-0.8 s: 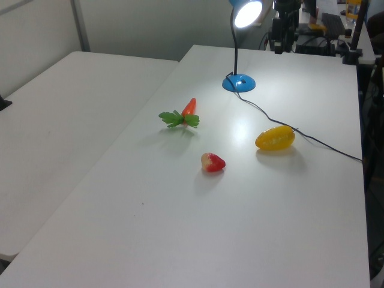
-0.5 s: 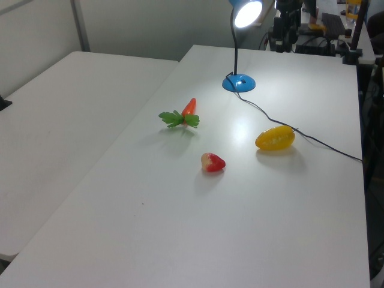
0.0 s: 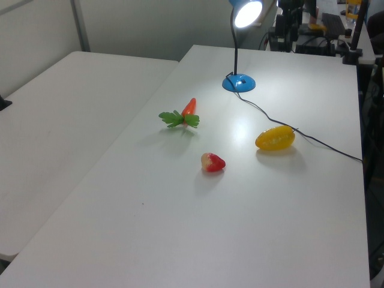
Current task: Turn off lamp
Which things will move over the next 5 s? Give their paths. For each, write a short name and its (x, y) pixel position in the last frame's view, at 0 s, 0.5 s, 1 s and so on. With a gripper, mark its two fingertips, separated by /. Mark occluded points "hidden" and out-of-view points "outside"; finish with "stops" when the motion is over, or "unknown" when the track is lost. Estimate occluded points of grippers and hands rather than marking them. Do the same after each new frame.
gripper: (293, 41)/(282, 49) (286, 41)/(275, 49) (272, 47)/(259, 54) (260, 58)/(253, 62) (250, 62)/(250, 62) (248, 67)/(247, 67) (245, 71)/(245, 71) (244, 77)/(244, 77) (245, 81)/(244, 81) stops

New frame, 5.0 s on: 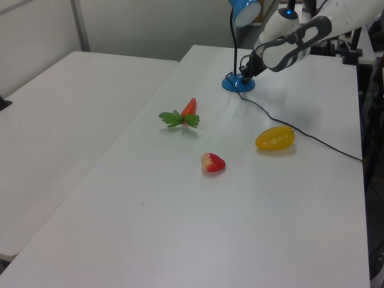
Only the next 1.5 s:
gripper: (244, 82)/(244, 82) (248, 88)/(248, 88) (259, 79)/(258, 79) (277, 65)/(273, 69)

